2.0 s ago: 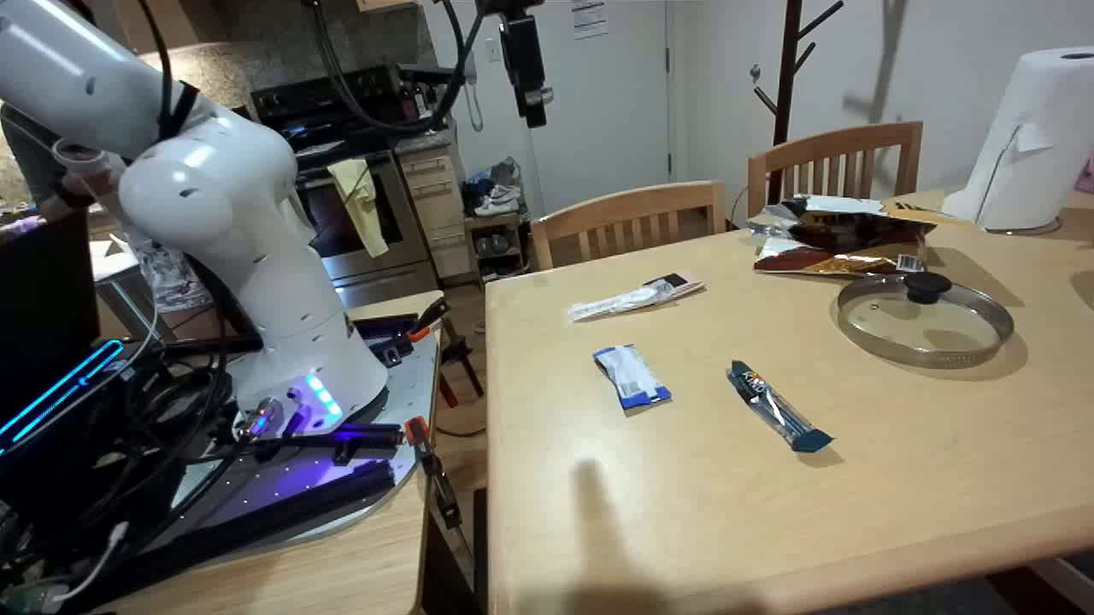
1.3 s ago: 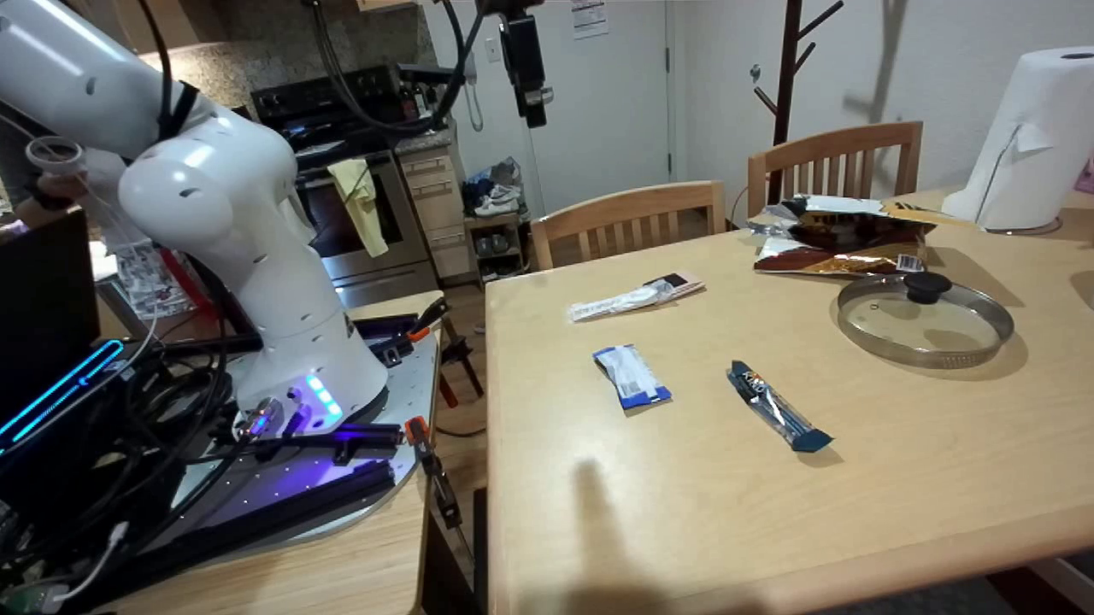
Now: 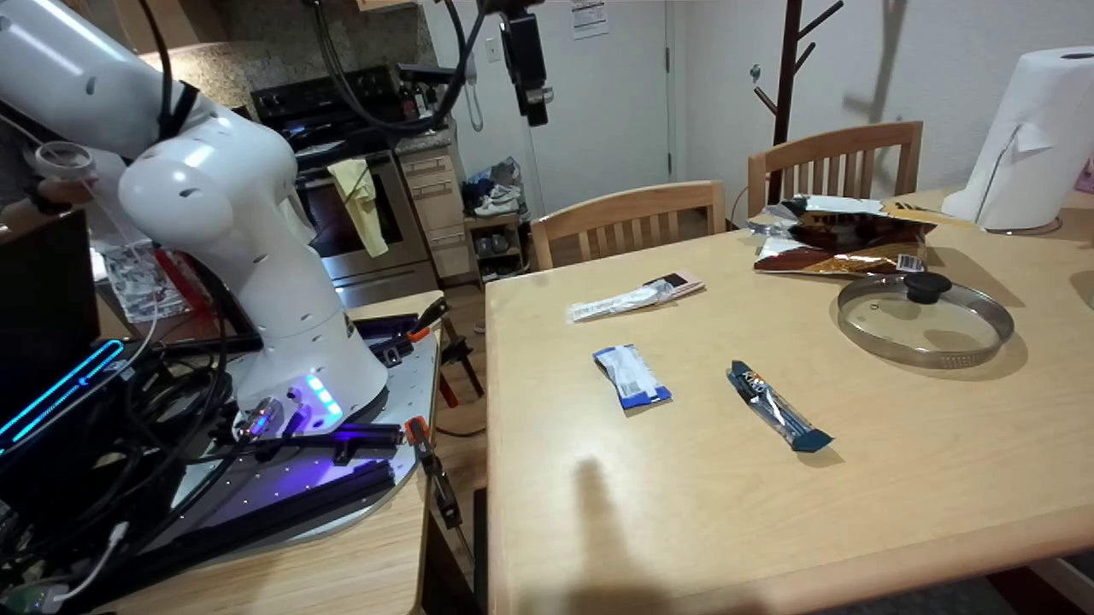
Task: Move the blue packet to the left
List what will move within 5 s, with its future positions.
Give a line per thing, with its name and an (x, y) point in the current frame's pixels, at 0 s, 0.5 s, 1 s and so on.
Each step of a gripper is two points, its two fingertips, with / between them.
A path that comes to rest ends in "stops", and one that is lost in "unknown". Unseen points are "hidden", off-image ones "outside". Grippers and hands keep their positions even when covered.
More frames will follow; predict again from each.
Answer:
gripper: (538, 124)/(530, 116) (553, 126)/(551, 112) (570, 153)/(575, 131) (585, 187)/(603, 156) (604, 180)/(632, 144) (574, 171)/(614, 146) (559, 203)/(603, 182) (553, 240)/(600, 222) (571, 261)/(618, 240) (568, 285)/(616, 266) (566, 295)/(612, 275)

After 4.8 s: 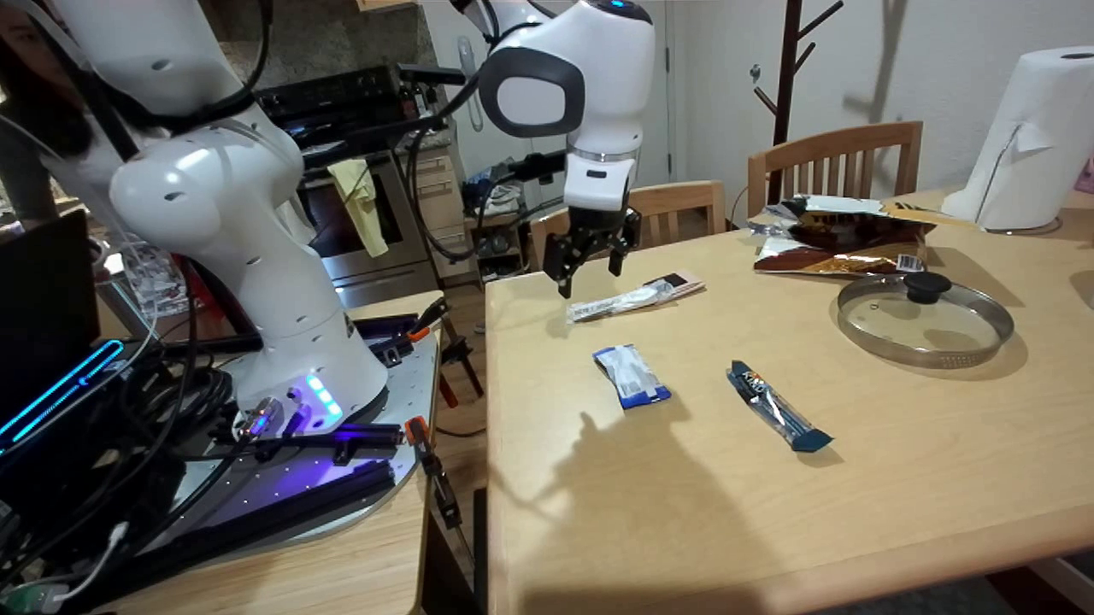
gripper: (566, 295)/(612, 275) (566, 295)/(612, 275) (568, 307)/(613, 290) (570, 332)/(614, 319) (585, 340)/(630, 325) (588, 348)/(635, 332) (593, 362)/(641, 348) (590, 368)/(638, 356) (599, 371)/(648, 359) (608, 374)/(639, 367) (612, 373)/(636, 366)

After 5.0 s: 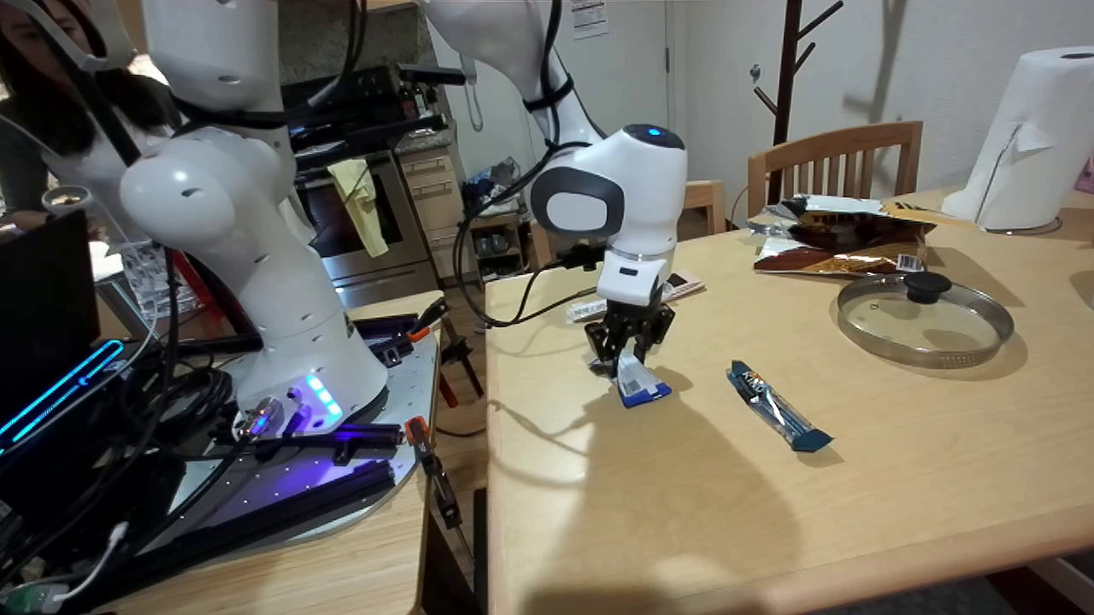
blue and white packet: (632, 374) (623, 372) (618, 367) (617, 357) (619, 346) (625, 332) (632, 308) (623, 304) (618, 310) (622, 318) (626, 320)
gripper: (612, 373)/(636, 366) (604, 371)/(622, 362) (598, 367)/(611, 358) (600, 358)/(607, 350) (605, 350)/(607, 343) (616, 335)/(614, 329) (626, 313)/(622, 308) (614, 303)/(610, 296) (609, 316)/(605, 309) (613, 325)/(610, 318) (618, 325)/(614, 318)

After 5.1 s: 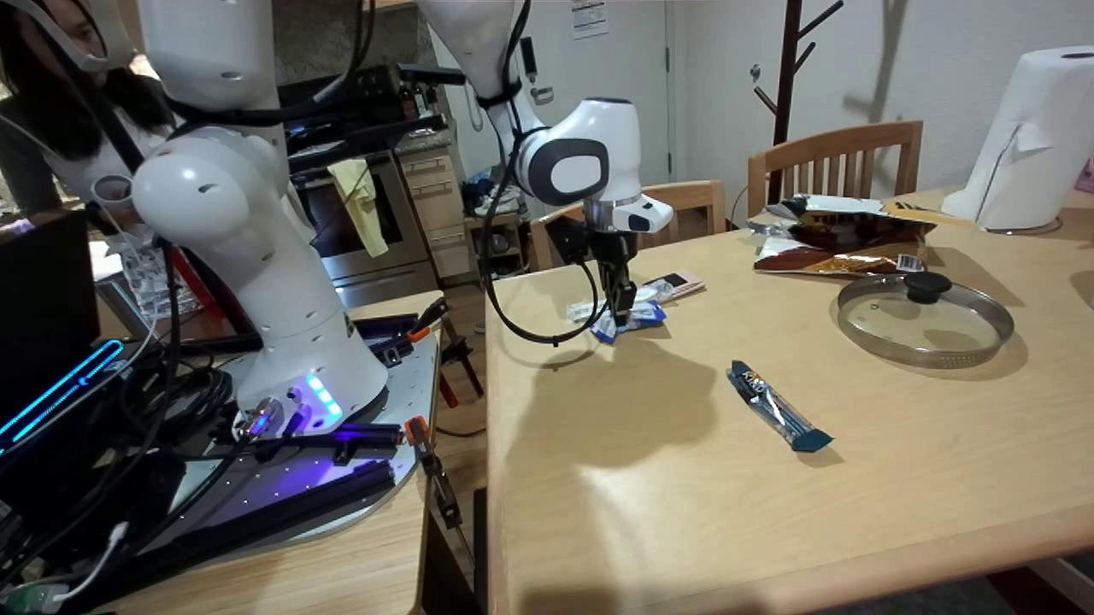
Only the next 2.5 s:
gripper: (619, 324)/(615, 318) (622, 323)/(618, 317) (624, 326)/(614, 310) (627, 327)/(612, 304) (636, 327)/(623, 303) (645, 322)/(636, 297)

